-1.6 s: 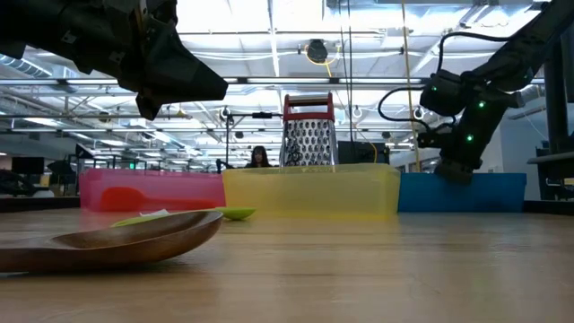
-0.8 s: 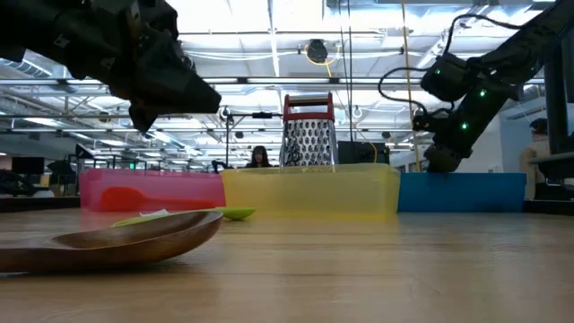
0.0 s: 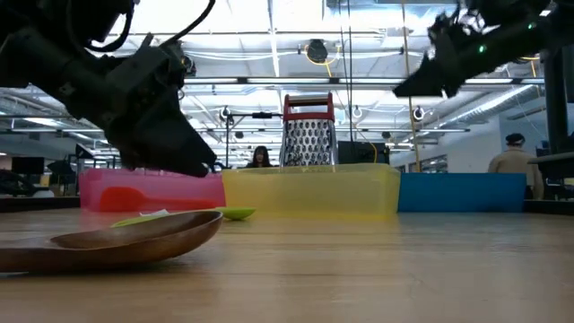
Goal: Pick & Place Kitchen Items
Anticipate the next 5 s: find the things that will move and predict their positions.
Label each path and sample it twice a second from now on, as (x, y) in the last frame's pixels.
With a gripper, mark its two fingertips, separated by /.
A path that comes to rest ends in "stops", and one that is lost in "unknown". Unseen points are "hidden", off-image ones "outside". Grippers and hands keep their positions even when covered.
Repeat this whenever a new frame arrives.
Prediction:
green plastic spoon: (187, 217) (190, 216) (193, 216) (223, 181) (255, 136) (274, 112) (284, 112) (287, 123) (312, 124) (358, 95) (391, 102)
robot's left gripper: (207, 173)/(213, 161) (202, 216)/(210, 208) (212, 227)/(220, 228) (248, 197)/(250, 197) (288, 118)/(290, 116) (309, 95)/(312, 93) (307, 103)/(310, 100) (304, 108)/(313, 101) (293, 129)/(304, 121) (289, 137)/(298, 131) (289, 137)/(298, 131)
robot's right gripper: (394, 93)/(397, 97) (385, 42)/(383, 52) (380, 53)/(378, 63) (376, 58)/(370, 73) (356, 80)/(354, 101) (341, 78)/(340, 99) (340, 93)/(340, 95) (343, 106)/(343, 107) (368, 102)/(367, 105) (405, 87)/(405, 89) (429, 87)/(430, 89)

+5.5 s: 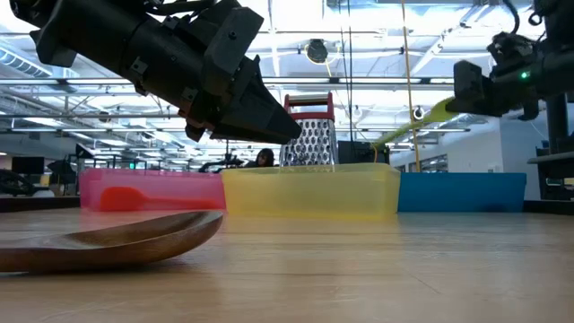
green plastic spoon: (422, 121) (422, 149) (422, 177) (432, 193) (444, 202) stops
brown wooden spoon: (108, 245) (108, 245) (108, 245) (108, 245) (108, 245) (108, 245) (108, 245) (108, 245) (110, 247) (135, 242) (210, 185)
robot's left gripper: (289, 137)/(298, 131) (289, 137)/(298, 131) (290, 138)/(299, 132) (290, 138)/(299, 132) (295, 144)/(302, 135) (273, 137)/(272, 117) (151, 161)/(133, 145) outside outside outside (252, 176)/(254, 177)
robot's right gripper: (448, 106)/(450, 106) (455, 147)/(456, 148) (454, 166)/(457, 167) (455, 173)/(462, 174) (450, 167)/(462, 168) (449, 167)/(463, 168) (426, 136)/(437, 138) (413, 108)/(415, 116) (418, 116)/(418, 126) (418, 123)/(418, 133) (416, 107)/(413, 121)

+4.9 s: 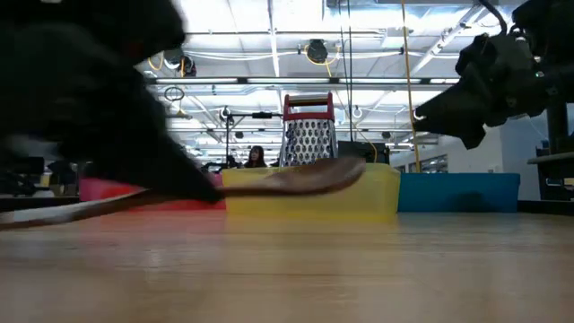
brown wooden spoon: (193, 193) (277, 154) (326, 130) (322, 129) (325, 123) (331, 120) (332, 121) (334, 124) (334, 128) (340, 133) (358, 149)
robot's left gripper: (210, 195)/(210, 196) (315, 141)/(317, 142) (333, 127)/(335, 129) (319, 126)/(322, 128) (332, 115)/(335, 117) (335, 119)/(338, 120) (338, 118)/(341, 119) (339, 122)/(343, 124) (337, 129)/(341, 131) (325, 126)/(339, 134) (306, 112)/(321, 124)
robot's right gripper: (416, 113)/(414, 126) (417, 126)/(416, 141) (408, 116)/(406, 132) (408, 120)/(406, 135) (395, 103)/(395, 119) (390, 100)/(391, 115) (390, 110)/(390, 112) (392, 122)/(392, 123) (392, 122)/(392, 124) (393, 125)/(394, 127) (401, 130)/(402, 131)

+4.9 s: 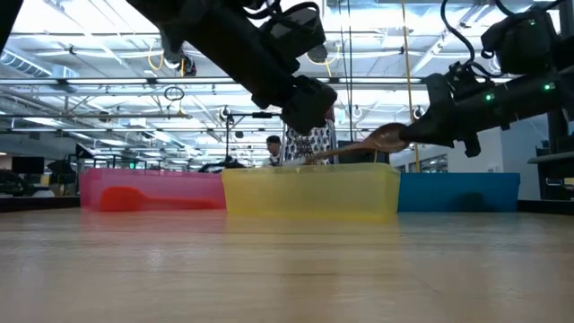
brown wooden spoon: (352, 149) (378, 149) (404, 142) (429, 135) (434, 158) (431, 169) (436, 196) (438, 204) stops
robot's left gripper: (308, 109)/(323, 120) (290, 128)/(303, 142) (285, 133)/(298, 146) (285, 133)/(300, 145) (287, 135)/(302, 146) (294, 130)/(310, 140) (295, 130)/(311, 140) (298, 107)/(314, 113) (235, 8)/(236, 8) outside outside
robot's right gripper: (400, 136)/(401, 137) (421, 133)/(422, 133) (446, 117)/(447, 118) (466, 111)/(468, 111) (472, 132)/(473, 132) (470, 154)/(472, 154) (466, 153)/(474, 154) (421, 110)/(426, 116) (420, 99)/(420, 99) (429, 87)/(429, 87) (430, 92)/(429, 92)

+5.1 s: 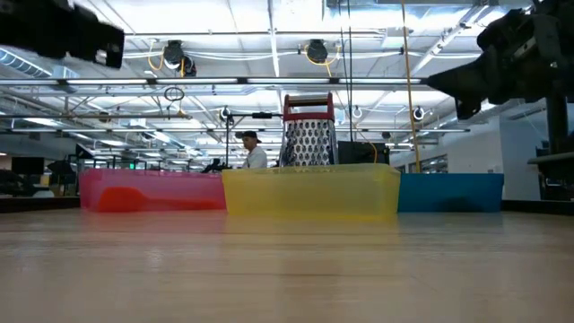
robot's left gripper: (113, 24)/(112, 24) (130, 57)/(129, 56) (131, 66)/(130, 66) (132, 83)/(132, 82) (139, 89)/(137, 88) stops
robot's right gripper: (428, 83)/(428, 84) (430, 83)/(430, 83) (433, 81)/(433, 81) (441, 116)/(441, 117) (443, 139)/(443, 139) stops

